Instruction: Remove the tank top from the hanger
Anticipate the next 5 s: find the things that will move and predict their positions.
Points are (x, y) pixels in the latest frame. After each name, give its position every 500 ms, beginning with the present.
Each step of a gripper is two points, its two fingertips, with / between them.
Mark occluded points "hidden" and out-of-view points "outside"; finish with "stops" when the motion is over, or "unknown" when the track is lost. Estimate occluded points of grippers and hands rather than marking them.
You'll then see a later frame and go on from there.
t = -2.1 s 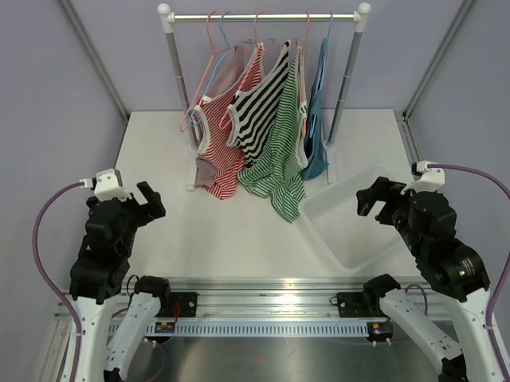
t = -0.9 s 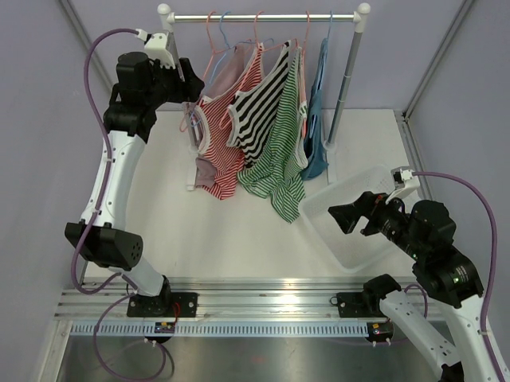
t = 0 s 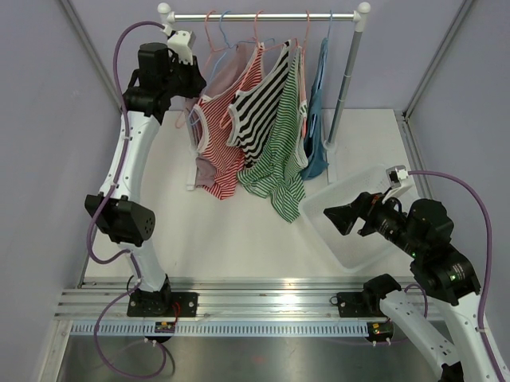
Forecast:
mauve tank top: (216, 114) (209, 111) (197, 111) (180, 144) (185, 200) (204, 221) (207, 219) (208, 218) (214, 213) (218, 211) (214, 218)
pink hanger: (209, 72) (201, 63) (180, 58) (158, 96) (170, 173) (204, 205) (205, 202) (206, 200) (207, 198) (208, 184) (178, 121)
robot's left gripper: (202, 82)/(205, 83) (200, 77)/(200, 77) (181, 65)/(181, 65) (141, 102)/(141, 102) (174, 205)/(174, 205) (201, 219)/(201, 219) (203, 215)/(203, 215) (202, 214)/(202, 214) (201, 214)/(201, 214) (195, 209)/(195, 209) (166, 145)/(166, 145)
robot's right gripper: (325, 209)/(347, 205) (321, 210)/(343, 205) (317, 206)/(338, 201) (304, 197)/(321, 188) (292, 201)/(303, 190) (242, 206)/(263, 202) (239, 185)/(260, 182) (253, 181)/(253, 181) (278, 167)/(278, 167) (270, 170)/(270, 170) (262, 194)/(262, 194)

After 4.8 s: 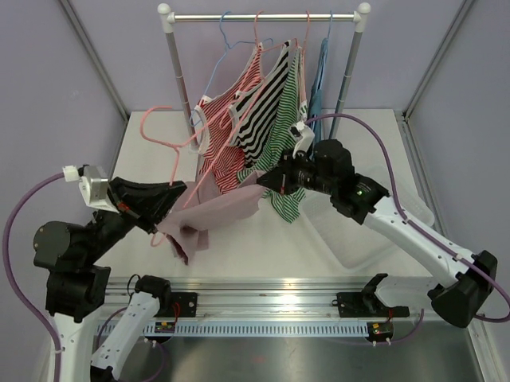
mauve tank top: (211, 210) (217, 227) (232, 232) (240, 234) (241, 235) (241, 235) (240, 235) (247, 227) (310, 207) (356, 201) (356, 215)
pink hanger: (199, 147) (152, 88) (157, 91) (187, 92) (198, 70) (208, 66) stops
robot's left gripper: (185, 182)/(185, 182) (156, 112)/(156, 112) (162, 117)/(162, 117) (191, 107)/(191, 107) (197, 73)/(197, 73) (184, 81)/(212, 79) (128, 108)/(164, 101) (123, 177)/(157, 172) (114, 167)/(150, 164) (144, 116)/(178, 117) (169, 91)/(201, 97)
robot's right gripper: (260, 180)/(260, 180) (267, 202)/(267, 202) (274, 207)/(276, 206) (268, 222)/(288, 208) (268, 225)/(287, 211) (250, 233)/(272, 218) (249, 245)/(264, 233) (254, 227)/(254, 227) (322, 174)/(322, 174) (378, 166)/(378, 166) (356, 173)/(389, 180)

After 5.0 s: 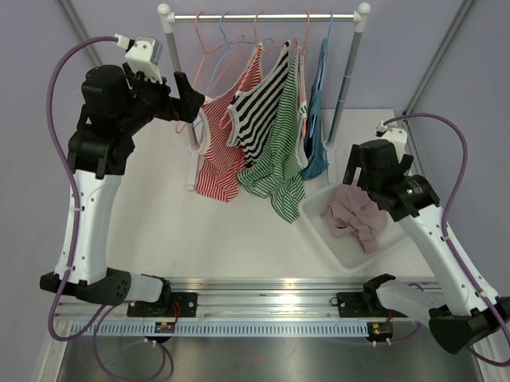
red and white striped tank top: (226, 131) (226, 131) (226, 131) (226, 131) (227, 131) (217, 125) (198, 152) (200, 200) (202, 222) (207, 220) (215, 216)
blue hanger: (228, 67) (228, 67) (228, 67) (228, 67) (232, 65) (211, 62) (177, 104) (188, 178) (195, 214) (196, 214) (198, 202)
robot's left gripper: (171, 89)/(203, 96) (198, 79)/(221, 86) (215, 77)/(220, 79) (218, 75)/(223, 77) (222, 76)/(223, 76) (211, 65)/(211, 65) (170, 117)/(170, 117) (171, 209)/(171, 209) (185, 226)/(185, 226) stops
robot's right gripper: (354, 173)/(387, 180) (322, 181)/(348, 178) (317, 190)/(339, 183) (316, 193)/(338, 185) (318, 195)/(339, 186) (317, 194)/(339, 184) (312, 189)/(331, 180) (263, 206)/(277, 199) (231, 189)/(249, 182) (248, 179)/(248, 179) (275, 165)/(275, 165)

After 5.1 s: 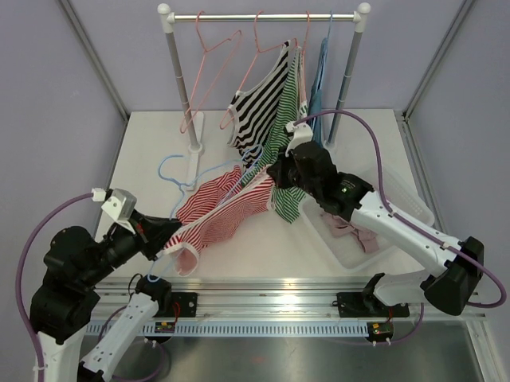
red and white striped tank top: (217, 215) (215, 215) (224, 227) (235, 235) (237, 237) (237, 237) (237, 237) (237, 238) (237, 239) (271, 216) (353, 211)
blue hanger: (199, 199) (195, 97) (185, 76) (191, 108) (201, 80) (208, 62) (219, 67) stops
robot's left gripper: (181, 221)/(181, 221) (184, 141)/(184, 141) (180, 110)/(180, 110) (183, 136)/(183, 136) (198, 95)/(199, 95) (209, 73)/(211, 73) (188, 73)/(221, 77) (131, 111)/(169, 111) (147, 191)/(179, 192) (130, 198)/(162, 191) (130, 194)/(162, 188)
robot's right gripper: (271, 170)/(271, 170) (255, 194)/(255, 194) (263, 203)/(263, 203) (252, 221)/(274, 205) (257, 216)/(281, 201) (259, 216)/(283, 201) (243, 223)/(266, 208) (233, 246)/(253, 230) (242, 231)/(242, 231) (279, 184)/(279, 184) (376, 178)/(376, 178)

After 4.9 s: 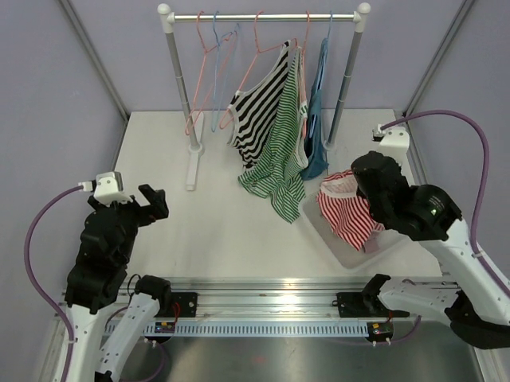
red and white striped tank top: (351, 208) (367, 224) stops
black and white striped tank top: (260, 110) (260, 110) (260, 110) (260, 110) (260, 110) (249, 106) (213, 136) (215, 206) (216, 226) (219, 225) (223, 222)
pink hanger: (258, 68) (258, 68) (258, 68) (258, 68) (258, 68) (236, 59) (198, 88) (192, 169) (195, 193) stops
robot's left gripper: (131, 197)/(162, 190) (131, 143)/(165, 141) (200, 91)/(231, 96) (235, 70)/(253, 75) (251, 77)/(251, 77) (238, 66)/(238, 66) (195, 87)/(195, 87) (188, 189)/(188, 189) (193, 203)/(193, 203) stops
robot's right gripper: (369, 174)/(369, 174) (363, 210)/(364, 210) (373, 170)/(404, 183) (339, 183)/(364, 185) (338, 190)/(360, 191) (334, 191)/(356, 190) (319, 176)/(336, 172) (258, 178)/(274, 170) (233, 167)/(250, 161) (244, 163)/(245, 163) (267, 153)/(267, 153)

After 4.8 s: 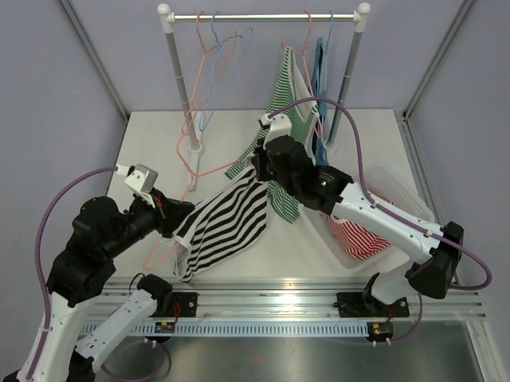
black and white striped tank top: (223, 223) (223, 219) (223, 212) (223, 200) (235, 230) (240, 238) stops
pink hanger: (197, 196) (201, 183) (216, 141) (230, 72) (185, 67) (195, 108) (210, 109) (221, 72) (218, 68) (221, 69) (227, 69)
robot's left gripper: (194, 205)/(194, 205) (197, 203)/(197, 203) (198, 167)/(198, 167) (224, 114)/(224, 114) (196, 90)/(196, 90) (188, 127)/(188, 127) (210, 123)/(210, 123) (222, 81)/(222, 81) (219, 72)/(219, 72) (221, 74)/(221, 74) (205, 72)/(236, 73)
robot's right gripper: (256, 159)/(256, 159) (273, 152)/(273, 152) (268, 166)/(268, 166) (269, 175)/(269, 175) (293, 228)/(293, 228) (272, 227)/(292, 217) (272, 217)/(294, 206) (282, 214)/(303, 201) (276, 215)/(298, 203) (267, 217)/(289, 206) (260, 221)/(282, 210)

